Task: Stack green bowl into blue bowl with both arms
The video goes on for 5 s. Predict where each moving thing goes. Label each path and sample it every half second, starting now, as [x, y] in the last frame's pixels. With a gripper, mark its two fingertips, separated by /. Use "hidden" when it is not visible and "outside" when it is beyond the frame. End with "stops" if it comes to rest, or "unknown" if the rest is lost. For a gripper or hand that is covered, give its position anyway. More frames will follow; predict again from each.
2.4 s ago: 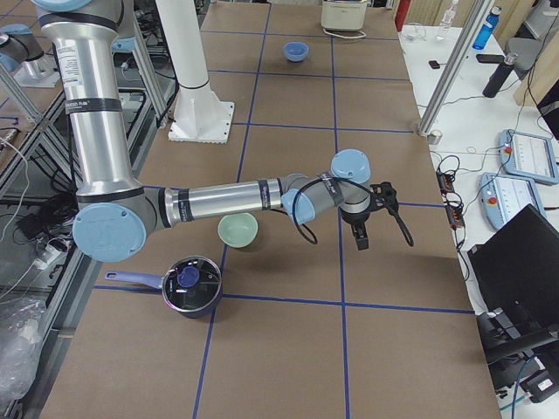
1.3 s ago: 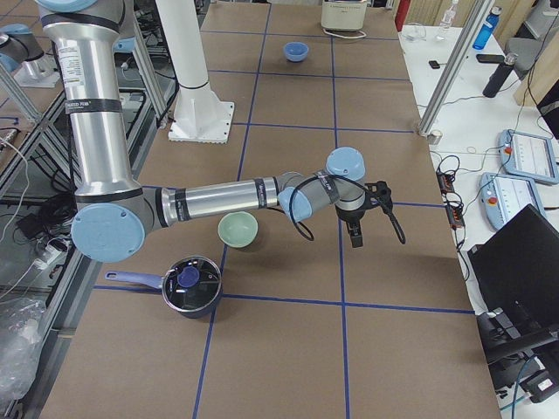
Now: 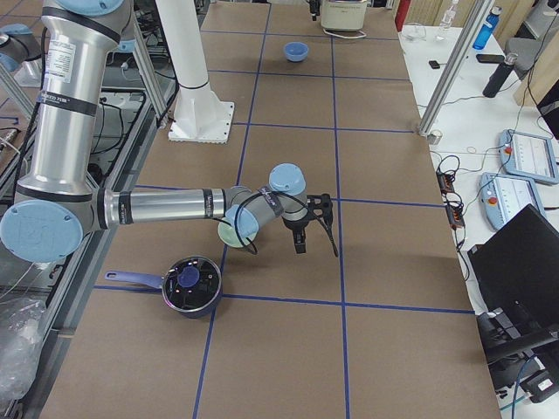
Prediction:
blue bowl: [296, 51] [296, 51] [296, 51] [296, 51] [297, 52] [298, 52] [304, 54] [317, 58] [327, 67] [332, 82] [333, 95]
robot's left gripper: [320, 13]/[316, 18] [318, 17]/[314, 22] [316, 24]/[312, 29] [310, 35]/[306, 41] [305, 40]/[302, 45] [303, 44]/[302, 46] [304, 46]/[304, 46] [317, 52]/[316, 52] [330, 58]/[330, 59] [333, 75]/[333, 76] [332, 87]/[332, 88]
robot's right gripper: [300, 223]/[302, 249] [298, 226]/[300, 251] [295, 228]/[297, 253] [295, 227]/[298, 252] [296, 227]/[298, 252] [296, 226]/[299, 251] [296, 227]/[299, 252] [287, 229]/[290, 253] [274, 228]/[278, 252] [257, 229]/[263, 253] [245, 232]/[252, 255]

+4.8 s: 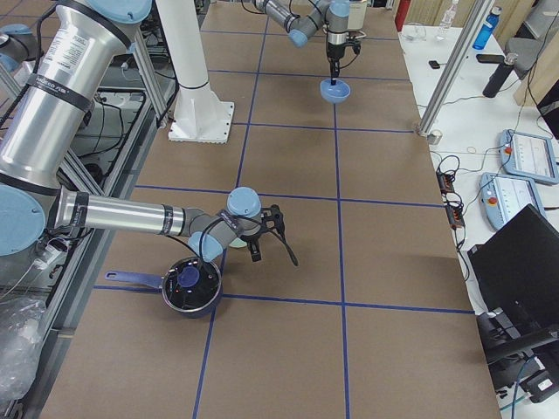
blue bowl: [335, 91] [331, 100] [323, 109] [315, 116] [310, 119] stops
green bowl: [238, 230] [238, 230] [238, 230] [238, 230] [238, 230] [238, 230] [242, 226] [249, 219] [256, 213] [282, 183] [322, 134]
robot's left gripper: [333, 83]/[333, 83] [330, 92]/[330, 92] [322, 100]/[322, 101] [313, 107]/[313, 108] [308, 111]/[308, 112] [307, 108]/[307, 111] [312, 92]/[313, 100] [320, 75]/[322, 82] [325, 55]/[325, 61] [326, 31]/[324, 38] [328, 11]/[324, 17]
robot's right gripper: [249, 231]/[256, 255] [242, 234]/[250, 257] [240, 234]/[248, 257] [241, 234]/[249, 256] [241, 234]/[249, 256] [241, 234]/[249, 256] [241, 237]/[247, 255] [243, 244]/[245, 248] [250, 236]/[251, 237] [294, 198]/[294, 199] [329, 145]/[329, 146]

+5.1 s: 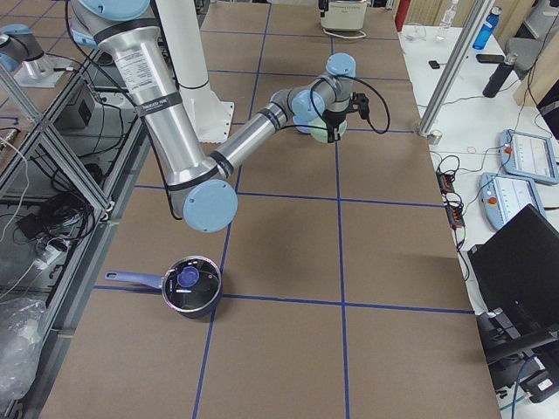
green bowl: [328, 128] [322, 122] [316, 116] [311, 110] [310, 111] [310, 112] [310, 114] stops
robot's left gripper: [328, 9]/[324, 15] outside/[323, 2] outside stops
robot's right gripper: [329, 141]/[329, 142] [321, 119]/[321, 120] [313, 114]/[313, 115] [311, 118]/[311, 119] [311, 120]/[311, 121] [311, 122]/[311, 123] [311, 122]/[311, 123] [311, 122]/[311, 123] [311, 118]/[312, 127] [324, 110]/[326, 127] [347, 126]/[350, 146]

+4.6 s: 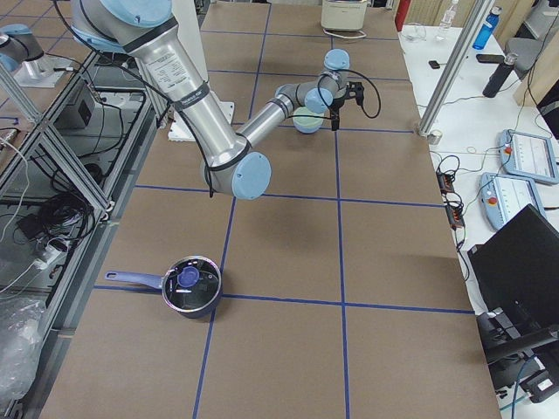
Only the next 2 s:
robot's right gripper: [331, 112]/[333, 129] [351, 135]/[355, 156] [349, 173]/[354, 196] [341, 200]/[344, 224] [338, 215]/[340, 241]

